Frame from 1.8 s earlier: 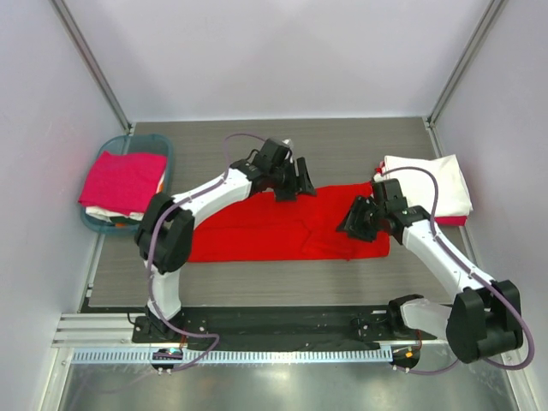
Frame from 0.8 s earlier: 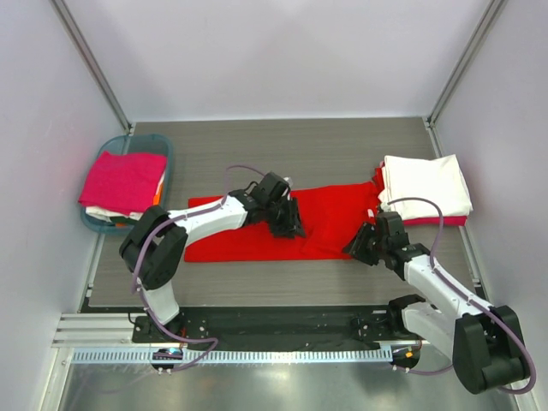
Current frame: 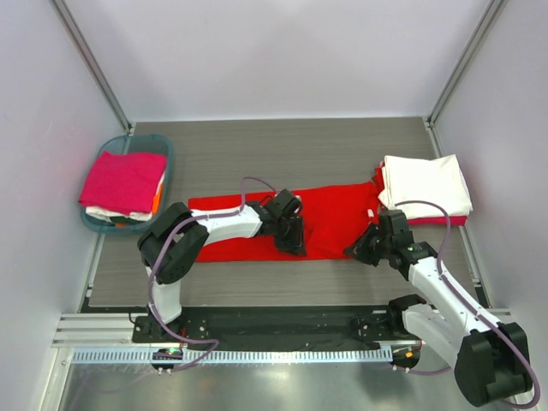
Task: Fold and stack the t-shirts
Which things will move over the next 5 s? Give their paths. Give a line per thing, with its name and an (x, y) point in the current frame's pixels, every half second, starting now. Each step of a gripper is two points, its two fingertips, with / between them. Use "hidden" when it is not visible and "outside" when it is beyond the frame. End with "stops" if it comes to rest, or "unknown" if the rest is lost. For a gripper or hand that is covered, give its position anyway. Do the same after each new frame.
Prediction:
robot's left gripper: (300, 254)/(306, 253) (303, 252)/(312, 251) (308, 249)/(308, 249) (301, 253)/(307, 253) (301, 248)/(305, 248) (308, 249)/(309, 249) (307, 251)/(312, 251) (309, 252)/(313, 252) (311, 256)/(311, 256) (296, 251)/(306, 251) (257, 217)/(257, 217)
robot's right gripper: (345, 252)/(345, 252) (346, 254)/(346, 254) (347, 258)/(347, 259) (349, 263)/(350, 264) (353, 257)/(356, 260) (347, 252)/(347, 252) (352, 266)/(352, 266) (353, 266)/(353, 266) (353, 266)/(353, 266) (354, 265)/(354, 265) (360, 244)/(360, 244)

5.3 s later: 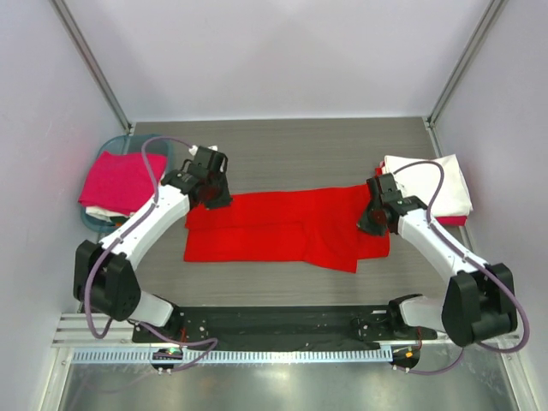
red t-shirt: (292, 226) (292, 226) (291, 223) (289, 214) (292, 215) (290, 218) (289, 218) (289, 218) (289, 218) (284, 207) (282, 202)
robot's left gripper: (229, 204)/(229, 204) (215, 204)/(215, 204) (216, 209)/(216, 209) (231, 240)/(231, 240) (262, 279)/(262, 279) (236, 229)/(239, 227) (242, 199)/(254, 189) (253, 169)/(262, 161) (264, 153)/(269, 148) (258, 138)/(258, 138) (241, 137)/(246, 127)
robot's right gripper: (360, 230)/(360, 230) (355, 216)/(355, 216) (350, 215)/(350, 215) (331, 177)/(331, 177) (302, 153)/(302, 153) (283, 156)/(292, 159) (304, 173)/(319, 177) (319, 182)/(333, 187) (320, 176)/(332, 182) (314, 164)/(324, 169) (316, 170)/(326, 175)

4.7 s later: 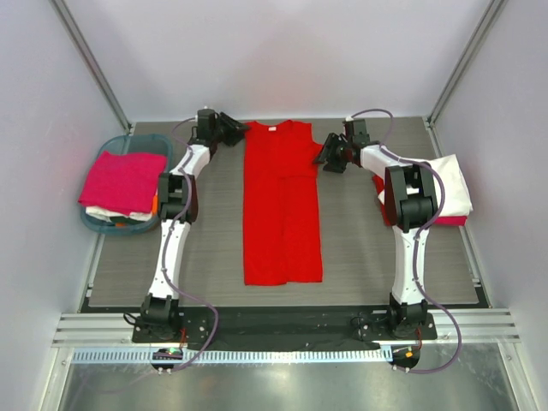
red t-shirt: (282, 202) (282, 202) (282, 202) (282, 202) (282, 202) (282, 202) (282, 202) (282, 200) (282, 183) (282, 176) (282, 173)
robot's left gripper: (248, 132)/(250, 126) (234, 154)/(240, 143) (243, 227)/(255, 219) (239, 281)/(252, 275) (239, 282)/(250, 276) (245, 280)/(250, 277) (248, 277)/(248, 277) (251, 269)/(251, 269) (245, 228)/(245, 228) (245, 196)/(245, 196) (246, 177)/(246, 177)
robot's right gripper: (313, 163)/(323, 168) (320, 187)/(330, 192) (317, 248)/(326, 250) (319, 279)/(327, 281) (317, 275)/(326, 277) (318, 273)/(322, 274) (323, 273)/(323, 273) (323, 266)/(323, 266) (325, 227)/(325, 227) (322, 192)/(322, 192) (321, 176)/(321, 176)

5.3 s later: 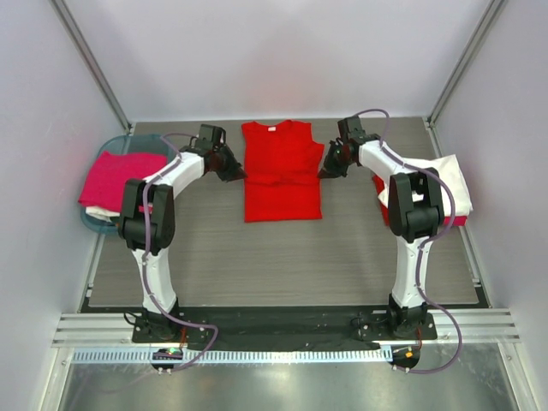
red t-shirt: (282, 172) (282, 170) (282, 170) (282, 170) (282, 170) (282, 170) (284, 174) (285, 199) (287, 205) (286, 197) (286, 195)
robot's left gripper: (246, 175)/(246, 175) (240, 177)/(253, 165) (235, 212)/(246, 202) (240, 220)/(249, 213) (244, 219)/(251, 213) (251, 214)/(251, 214) (248, 207)/(248, 207) (252, 241)/(252, 241) (249, 229)/(249, 229) (241, 199)/(241, 199) (244, 178)/(244, 178)
robot's right gripper: (320, 176)/(320, 176) (311, 165)/(328, 173) (321, 204)/(331, 209) (317, 212)/(324, 215) (316, 212)/(320, 214) (318, 214)/(318, 214) (321, 205)/(321, 205) (332, 227)/(332, 227) (336, 215)/(336, 215) (328, 186)/(328, 186) (328, 170)/(328, 170)

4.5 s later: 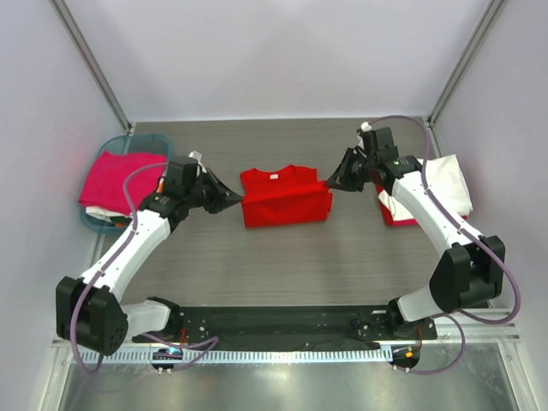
red t-shirt: (286, 197) (286, 195) (287, 185) stops
robot's left gripper: (241, 198)/(241, 198) (244, 176)/(244, 176) (246, 160)/(246, 160) (240, 164)/(250, 150) (239, 164)/(247, 155) (242, 165)/(247, 160) (245, 157)/(245, 157) (246, 152)/(246, 152) (252, 147)/(252, 147) (244, 157)/(255, 147) (246, 169)/(257, 160)
robot's right gripper: (328, 184)/(328, 184) (328, 169)/(328, 169) (323, 153)/(325, 154) (315, 155)/(329, 163) (309, 153)/(318, 156) (304, 156)/(308, 158) (306, 157)/(306, 157) (310, 155)/(310, 155) (316, 157)/(316, 157) (312, 161)/(325, 167) (313, 167)/(323, 171)

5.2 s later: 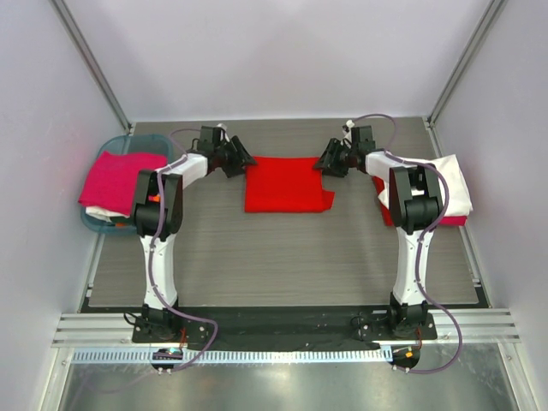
red t-shirt: (286, 185) (286, 184) (287, 181) (304, 174) (381, 168) (435, 193) (446, 190) (444, 182) (438, 178) (433, 178) (430, 179)
robot's left gripper: (247, 170)/(256, 163) (246, 173)/(255, 165) (258, 166)/(258, 166) (263, 148)/(263, 148) (352, 155)/(352, 155) (404, 187)/(404, 187) (414, 167)/(414, 167) (410, 161)/(410, 161) (403, 158)/(403, 158) (386, 157)/(387, 157) (362, 160)/(373, 154)
robot's right gripper: (313, 168)/(322, 172) (312, 168)/(319, 171) (313, 166)/(314, 166) (328, 146)/(329, 146) (427, 144)/(428, 145) (484, 175)/(484, 176) (493, 170)/(494, 172) (492, 165)/(492, 167) (484, 158)/(485, 159) (469, 154)/(470, 155) (454, 141)/(468, 155)

